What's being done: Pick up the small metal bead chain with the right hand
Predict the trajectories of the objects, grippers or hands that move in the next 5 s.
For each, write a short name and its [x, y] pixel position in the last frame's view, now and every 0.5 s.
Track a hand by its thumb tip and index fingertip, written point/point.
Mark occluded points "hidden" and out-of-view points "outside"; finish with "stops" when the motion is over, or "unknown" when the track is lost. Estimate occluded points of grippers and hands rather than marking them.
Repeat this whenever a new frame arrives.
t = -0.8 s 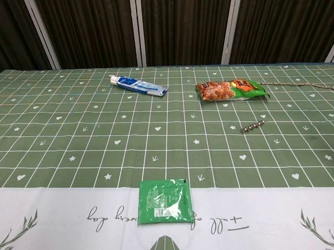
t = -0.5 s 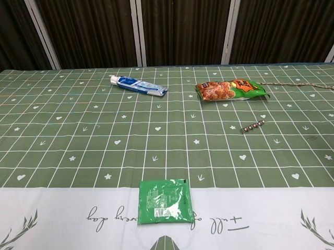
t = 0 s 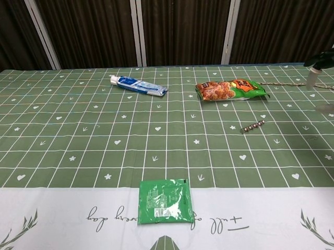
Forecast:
small metal bead chain: [253, 127] [253, 127] [253, 127] [253, 127] [253, 127] [253, 127] [250, 127] [250, 124] [254, 119] [261, 111] [276, 98]
right robot hand: [316, 108]/[308, 89] [285, 116]/[281, 102] [267, 121]/[266, 111] [263, 124]/[262, 115] [262, 125]/[260, 118] [260, 126]/[258, 120] [259, 126]/[257, 121] [258, 122]/[257, 117] [260, 114]/[259, 109] [264, 104]/[263, 99] [279, 91]/[277, 86]

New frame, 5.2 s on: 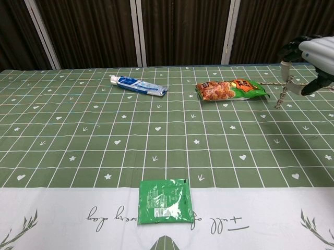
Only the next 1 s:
small metal bead chain: [284, 92] [307, 101] [321, 108]
right robot hand: [287, 85]/[285, 81] [310, 95]/[308, 90] [324, 102]/[322, 96]

